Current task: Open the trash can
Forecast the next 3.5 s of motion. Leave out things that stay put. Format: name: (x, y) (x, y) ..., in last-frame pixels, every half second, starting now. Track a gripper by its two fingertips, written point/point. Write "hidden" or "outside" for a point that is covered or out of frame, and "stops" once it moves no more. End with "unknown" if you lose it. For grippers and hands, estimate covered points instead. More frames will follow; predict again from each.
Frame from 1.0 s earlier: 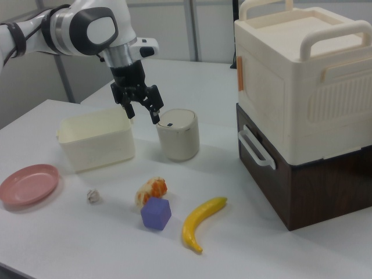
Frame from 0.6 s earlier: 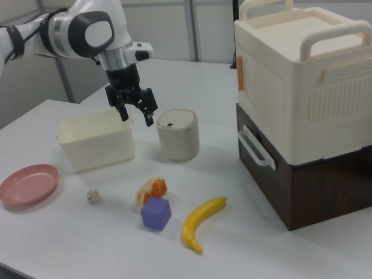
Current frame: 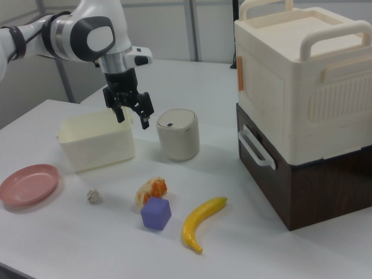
gripper: (146, 127)/(124, 121) (144, 129)/(122, 122) (142, 133)/(120, 125) (142, 134)/(120, 126) (152, 118)/(141, 115) (165, 109)/(162, 109) (173, 121)/(171, 120) (175, 112)/(172, 112)

